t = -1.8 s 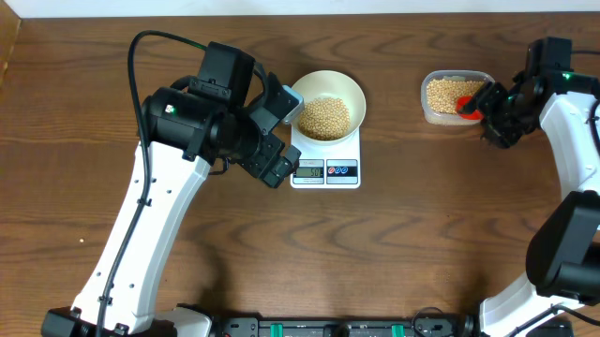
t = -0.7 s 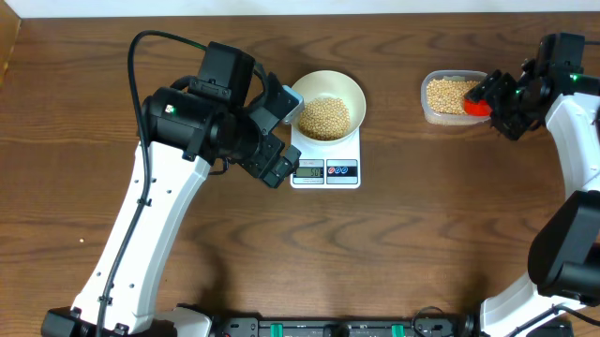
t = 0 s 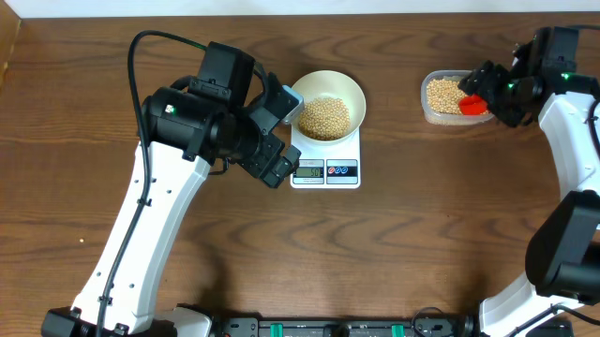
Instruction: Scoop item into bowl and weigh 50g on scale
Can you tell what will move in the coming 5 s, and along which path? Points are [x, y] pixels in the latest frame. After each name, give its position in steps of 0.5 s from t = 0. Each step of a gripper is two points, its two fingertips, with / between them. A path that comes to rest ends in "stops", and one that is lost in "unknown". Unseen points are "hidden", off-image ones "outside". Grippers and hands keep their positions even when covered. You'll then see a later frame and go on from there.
robot's right gripper: [461, 84]/[489, 105] [462, 97]/[489, 117] [472, 102]/[505, 125] [471, 98]/[505, 120] [470, 107]/[505, 129] [464, 98]/[499, 118] [462, 108]/[497, 128] [468, 114]/[505, 136] [459, 111]/[495, 132] [453, 109]/[487, 128] [470, 107]/[503, 129]

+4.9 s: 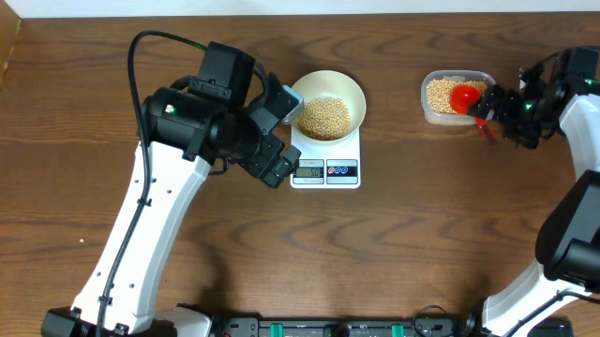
robot's right gripper: [470, 109]/[503, 131] [484, 87]/[522, 106] [503, 75]/[549, 90] [490, 112]/[533, 132] [497, 105]/[549, 117] [510, 129]/[577, 136] [487, 174]/[549, 179] [468, 179]/[526, 180] [455, 180]/[511, 179] [448, 188]/[500, 186] [448, 188]/[500, 186]

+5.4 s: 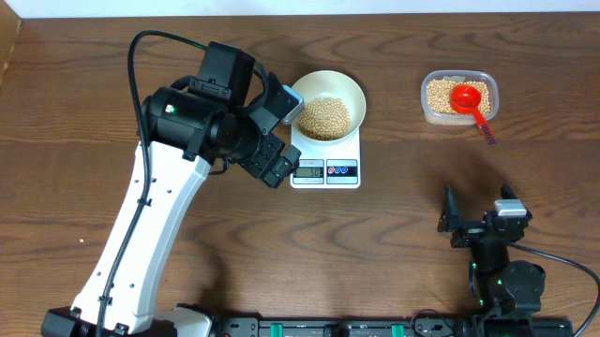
robot's left gripper: [255, 137]/[295, 167] [255, 137]/[295, 167] [253, 135]/[293, 166] [216, 120]/[269, 163] [151, 109]/[221, 135] [111, 157]/[177, 156] [130, 188]/[186, 181] [142, 197]/[194, 190] stops

